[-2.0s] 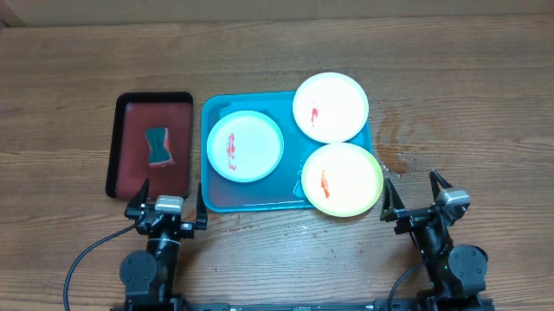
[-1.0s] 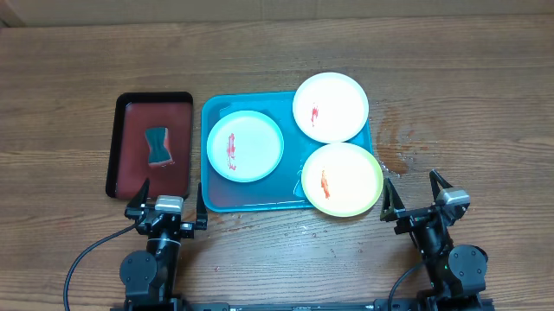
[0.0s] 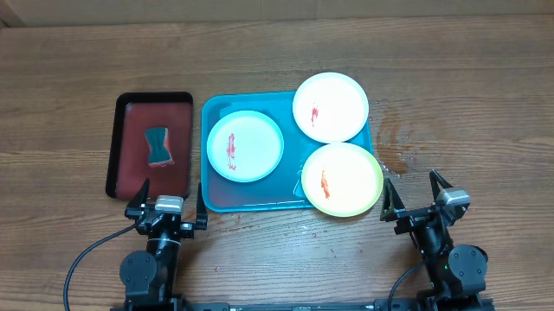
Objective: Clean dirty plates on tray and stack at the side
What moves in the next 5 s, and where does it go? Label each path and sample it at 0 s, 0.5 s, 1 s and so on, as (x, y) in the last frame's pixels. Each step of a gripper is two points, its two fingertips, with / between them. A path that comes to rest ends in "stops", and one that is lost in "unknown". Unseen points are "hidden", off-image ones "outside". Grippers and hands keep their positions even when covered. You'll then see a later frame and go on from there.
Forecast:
robot's left gripper: (150, 181)/(198, 184) (150, 181)/(198, 184) (150, 181)/(198, 184) (150, 183)/(197, 184) (138, 174)/(189, 175) (130, 141)/(183, 144) (142, 131)/(191, 131) (146, 131)/(191, 124) (112, 140)/(162, 127) (120, 139)/(165, 129) (118, 136)/(163, 126)
robot's right gripper: (388, 179)/(431, 172) (389, 178)/(433, 172) (389, 178)/(433, 172) (380, 184)/(422, 173) (389, 183)/(434, 170) (387, 155)/(433, 148) (376, 120)/(422, 120) (331, 106)/(357, 109) (288, 124)/(302, 125) (280, 136)/(287, 137) (283, 142)/(285, 142)

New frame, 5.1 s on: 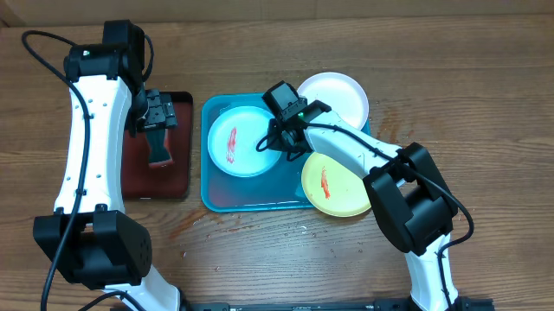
green and pink sponge: (158, 146) (158, 146) (158, 146) (159, 147) (161, 148) (162, 149) (180, 146) (199, 143) (217, 140) (235, 148) (229, 143)
robot's left gripper: (118, 136)/(163, 126) (130, 139)/(161, 132) (146, 149)/(166, 145) (150, 149)/(161, 147) (151, 147)/(164, 144) (158, 149)/(158, 149) (157, 114)/(157, 114) (215, 123)/(215, 123) (222, 136)/(222, 136) (241, 145)/(241, 145) (220, 126)/(221, 126)

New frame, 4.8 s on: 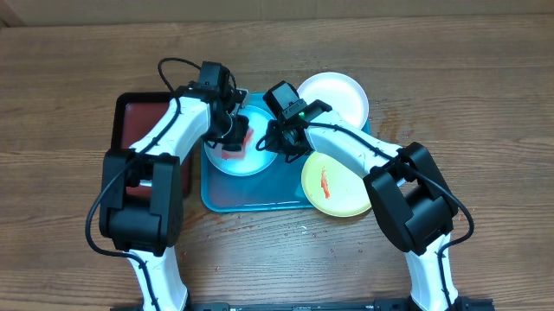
green and pink sponge: (235, 142) (220, 144) (227, 150) (225, 153) (223, 155) (233, 158) (246, 157) (243, 161) (240, 161) (238, 154) (235, 149)
robot's left gripper: (234, 135)/(234, 135) (221, 140)/(221, 140) (229, 148)/(229, 148) (251, 140)/(251, 140) (222, 149)/(223, 149) (232, 152)/(232, 152) (242, 158)/(242, 158) (240, 159)/(240, 159) (234, 163)/(234, 163) (232, 151)/(232, 151) (230, 148)/(230, 148)

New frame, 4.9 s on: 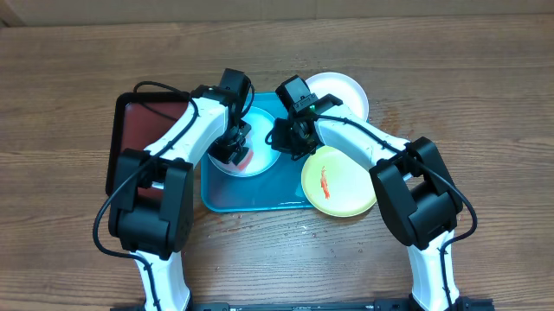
light blue plate: (244, 141) (244, 142) (247, 143) (250, 142) (248, 143) (248, 143) (248, 142) (246, 146) (245, 153) (248, 145) (249, 143)
green and pink sponge: (235, 152) (237, 137) (242, 134) (245, 143) (231, 143) (251, 149) (259, 143) (241, 139) (234, 152) (242, 137) (221, 115)
robot's left gripper: (229, 151)/(230, 151) (236, 123)/(236, 123) (240, 129)/(240, 129) (257, 146)/(257, 146) (227, 139)/(227, 139) (248, 155)/(248, 155) (267, 139)/(268, 139) (229, 135)/(229, 136) (229, 158)/(229, 158) (256, 135)/(256, 135) (228, 102)/(229, 102)

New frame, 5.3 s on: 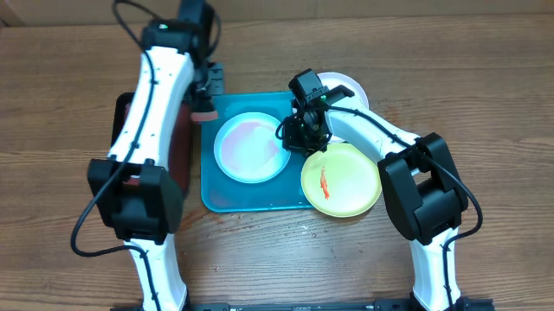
light blue plate: (252, 147) (259, 138) (267, 129) (267, 104) (264, 93) (268, 92) (270, 119) (263, 139) (257, 144) (253, 140) (254, 140)
robot's left gripper: (204, 98)/(204, 97) (192, 99)/(192, 99) stops
robot's right gripper: (290, 150)/(290, 150) (287, 143)/(287, 143) (302, 125)/(302, 125) (301, 110)/(301, 110) (297, 104)/(297, 104) (301, 109)/(301, 109) (306, 137)/(306, 137) (288, 161)/(297, 165) (288, 144)/(305, 145) (288, 132)/(299, 132) (294, 142)/(295, 142)

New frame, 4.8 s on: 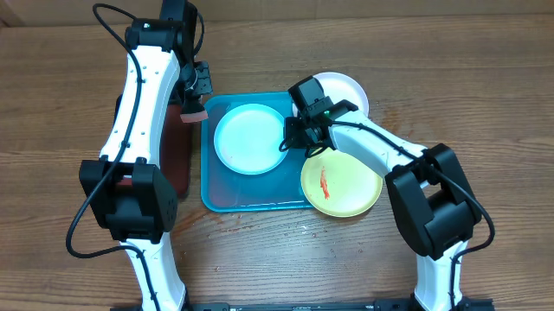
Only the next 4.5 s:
light blue plate: (252, 139) (256, 142) (256, 140) (254, 138) (259, 130) (258, 132) (256, 135) (257, 130) (255, 138) (255, 143)
green and pink sponge: (193, 105) (193, 105) (193, 105) (194, 105) (203, 110) (241, 130) (242, 138) (238, 116) (222, 95) (209, 104)
robot's left gripper: (192, 99)/(192, 99) (192, 99)/(192, 99) (192, 98)/(192, 98) (193, 98)/(193, 98) (206, 104)/(206, 104) (246, 125)/(246, 125) (241, 136)/(241, 136) (229, 107)/(229, 107) (221, 87)/(221, 87) (212, 97)/(212, 97)
robot's right gripper: (291, 138)/(298, 138) (295, 154)/(297, 154) (285, 135)/(298, 137) (292, 136)/(294, 136) (295, 146)/(295, 146) (295, 147)/(295, 147) (294, 148)/(294, 148) stops

